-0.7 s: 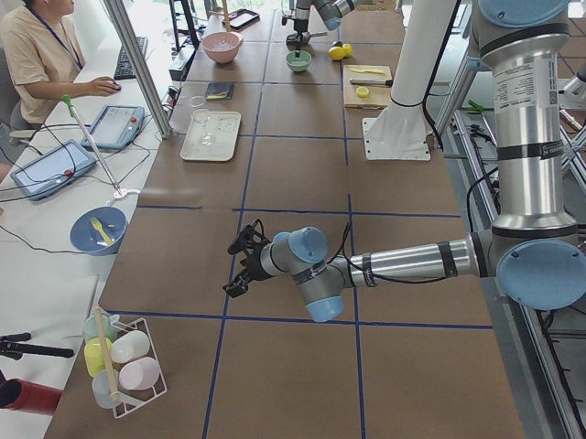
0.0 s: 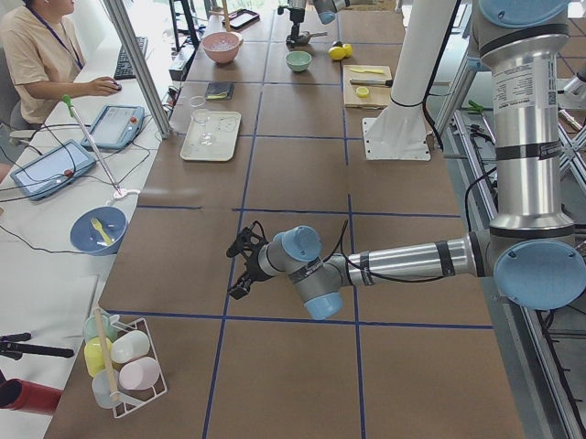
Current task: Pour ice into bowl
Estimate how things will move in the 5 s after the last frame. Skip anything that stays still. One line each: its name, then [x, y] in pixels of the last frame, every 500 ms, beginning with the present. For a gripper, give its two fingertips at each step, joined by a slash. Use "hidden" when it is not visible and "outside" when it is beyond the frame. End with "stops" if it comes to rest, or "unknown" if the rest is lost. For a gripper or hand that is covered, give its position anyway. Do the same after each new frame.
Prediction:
robot's left gripper: [231, 290]/[246, 267] [236, 299]/[248, 271] [220, 305]/[234, 275] [230, 330]/[244, 296] [254, 342]/[266, 308] [262, 329]/[272, 295] [266, 333]/[275, 299] [265, 332]/[275, 298] [264, 328]/[274, 294] stops
robot's right gripper: [292, 48]/[294, 46] [288, 35]/[290, 31] [287, 24]/[286, 18] [289, 19]/[288, 13] [289, 13]/[287, 6] [290, 11]/[288, 3] [295, 13]/[293, 6] [297, 16]/[295, 9] stops

